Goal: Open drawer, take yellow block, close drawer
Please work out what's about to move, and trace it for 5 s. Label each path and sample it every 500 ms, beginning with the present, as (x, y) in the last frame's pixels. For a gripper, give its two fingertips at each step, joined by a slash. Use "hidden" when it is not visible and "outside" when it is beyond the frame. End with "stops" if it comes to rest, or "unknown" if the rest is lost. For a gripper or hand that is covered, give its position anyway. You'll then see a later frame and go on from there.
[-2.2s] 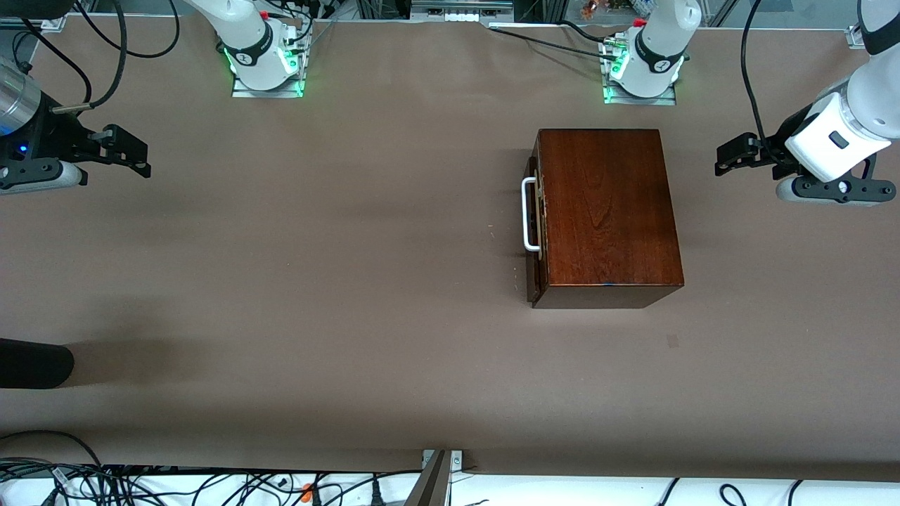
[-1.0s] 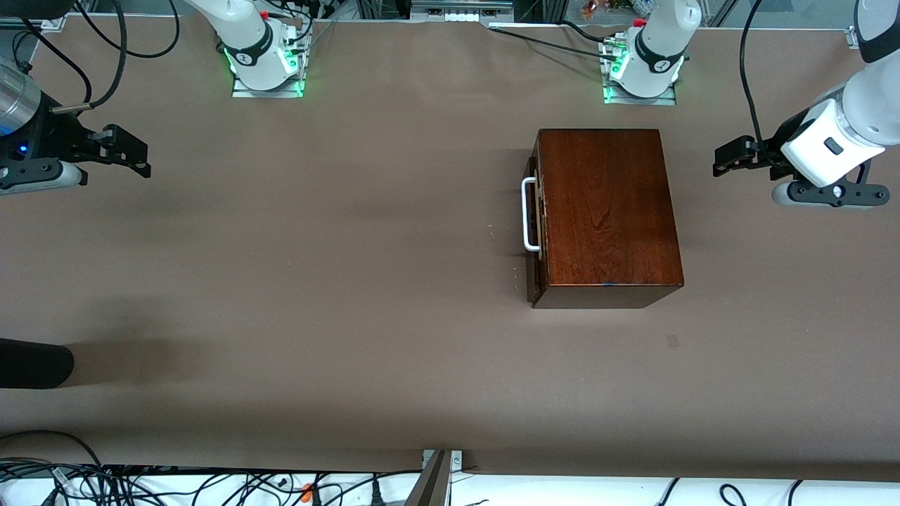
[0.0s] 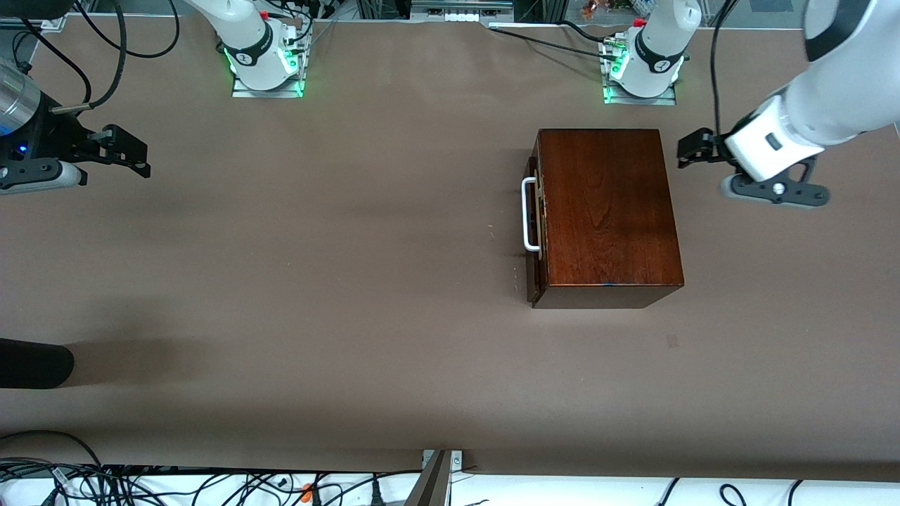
wooden drawer with white handle: (598, 215) (598, 215) (598, 215) (598, 215) (598, 215) (598, 215) (594, 215) (583, 215) (572, 215) (561, 215) (558, 215)
robot's left gripper: (681, 163)/(734, 171) (593, 197)/(642, 210) (506, 198)/(552, 205) (486, 213)/(528, 216) (490, 220)/(530, 221) (493, 224)/(532, 225) (487, 228)/(526, 228) (471, 226)/(510, 227) (460, 228)/(500, 227) (452, 228)/(492, 227) (446, 221)/(487, 220)

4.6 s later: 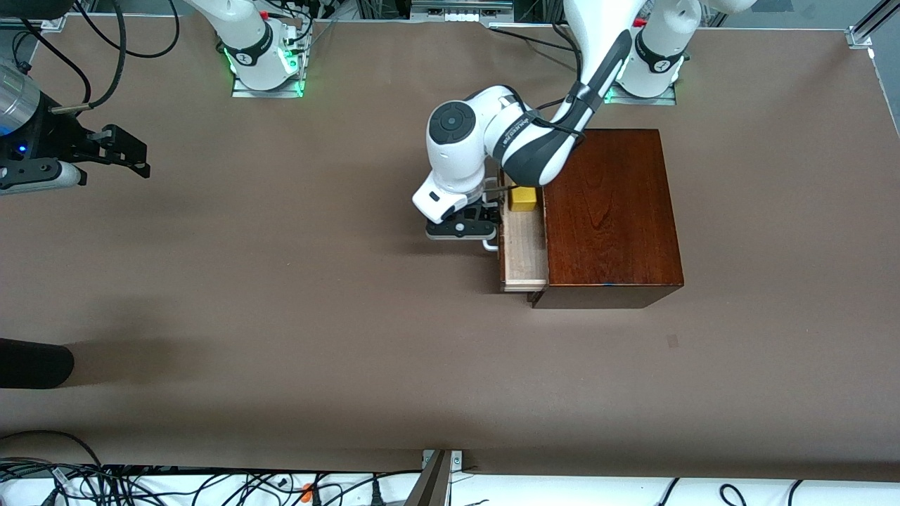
robot's left gripper: (446, 227)/(485, 227) (453, 213)/(494, 211) (491, 192)/(537, 191) (624, 204)/(680, 212) (694, 195)/(750, 205) (715, 185)/(771, 193) (723, 187)/(778, 193) (721, 186)/(776, 193) (718, 185)/(774, 193) (718, 185)/(774, 193) (714, 176)/(767, 184)
robot's right gripper: (88, 180)/(145, 173) (87, 180)/(145, 173) (88, 180)/(145, 173) (117, 174)/(174, 163) (206, 163)/(259, 142) (391, 145)/(422, 111) (500, 169)/(512, 133) (516, 192)/(520, 156) (516, 204)/(518, 170) stops

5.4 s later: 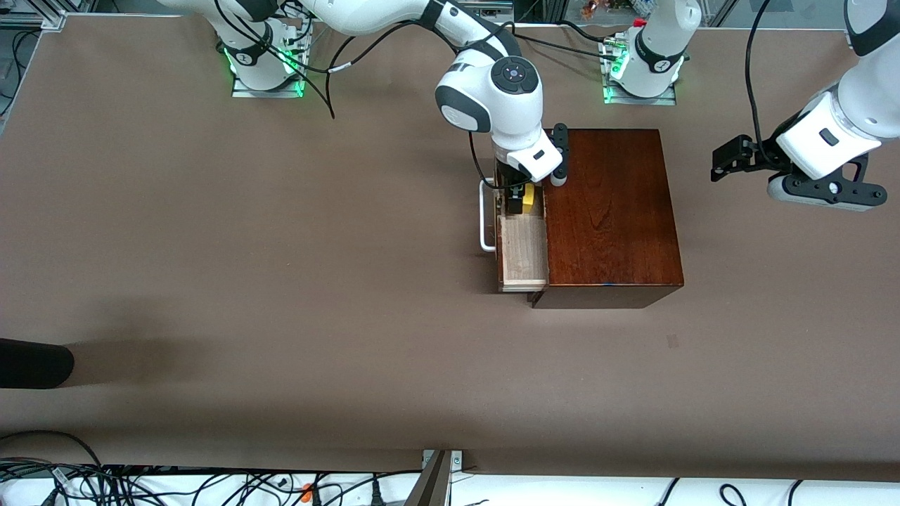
yellow block: (522, 198) hidden hidden hidden (256, 260) (234, 256) (242, 257) stops
robot's left gripper: (715, 176)/(768, 183) (714, 181)/(767, 189) (714, 181)/(767, 189) (714, 181)/(767, 189) (703, 183)/(756, 192) (600, 184)/(646, 203) (496, 196)/(528, 232) (466, 211)/(476, 252) (460, 205)/(457, 244) (471, 206)/(465, 244) (484, 206)/(479, 244)
robot's right gripper: (517, 212)/(519, 179) (512, 204)/(515, 182) (472, 208)/(480, 184) (323, 247)/(342, 224) (225, 266)/(248, 251) (224, 255)/(247, 249) (233, 256)/(254, 253) (228, 256)/(253, 254) (189, 251)/(230, 246) (140, 202)/(189, 194) (113, 173)/(164, 170)

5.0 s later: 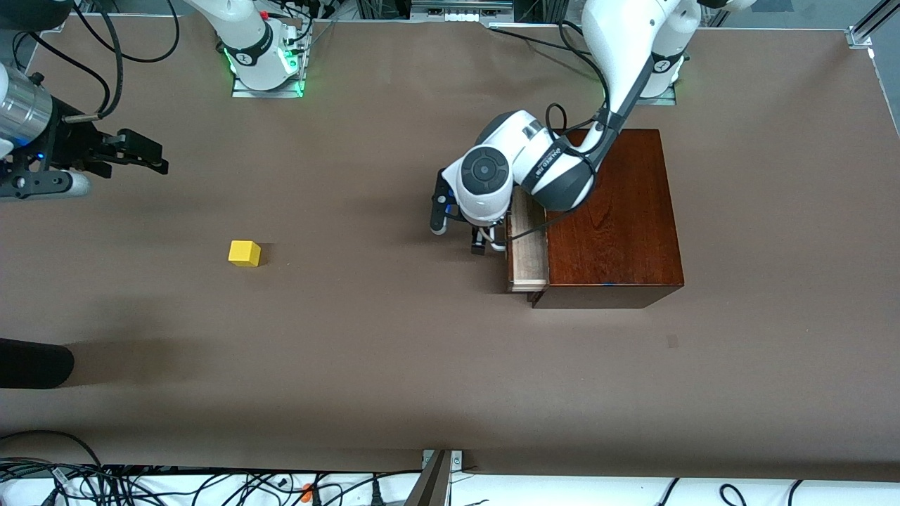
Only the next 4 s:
wooden drawer with white handle: (565, 215) (592, 215) stops
robot's left gripper: (485, 206)/(480, 244) (512, 214)/(510, 253) (516, 213)/(514, 252) (515, 207)/(515, 248) (570, 175)/(594, 219) (671, 182)/(716, 216) (723, 204)/(780, 210) (738, 185)/(793, 187) (744, 186)/(799, 186)

